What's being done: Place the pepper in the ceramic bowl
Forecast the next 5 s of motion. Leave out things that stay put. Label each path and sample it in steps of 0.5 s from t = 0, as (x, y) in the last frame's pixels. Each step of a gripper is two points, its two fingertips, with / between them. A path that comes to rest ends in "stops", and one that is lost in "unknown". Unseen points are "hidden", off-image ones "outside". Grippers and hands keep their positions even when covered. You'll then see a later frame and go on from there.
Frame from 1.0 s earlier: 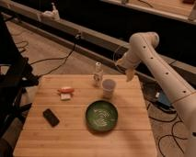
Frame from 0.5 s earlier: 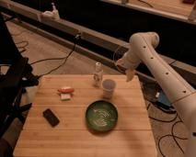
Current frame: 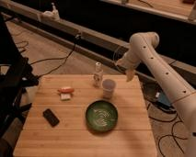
robot's right gripper: (128, 82)/(118, 67) (128, 82)/(118, 67) (128, 82)/(118, 67) (124, 81)/(113, 66) (112, 86)/(98, 72) (94, 87)/(79, 73) (92, 87)/(77, 73) (84, 91)/(70, 78) (80, 95)/(68, 82) (80, 95)/(68, 82) (79, 97)/(70, 84)

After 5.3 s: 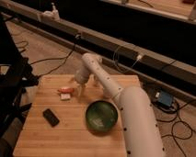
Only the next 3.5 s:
red pepper: (66, 90) (66, 90) (66, 91) (66, 90) (76, 94) (87, 98) (98, 102) (102, 109)
robot's right gripper: (79, 97)/(70, 84) (77, 98)/(68, 86) (73, 96)/(68, 88) (71, 91)/(71, 90) (76, 86)/(75, 86) (91, 93)/(90, 93) (106, 107)/(101, 101) (112, 117)/(103, 105)

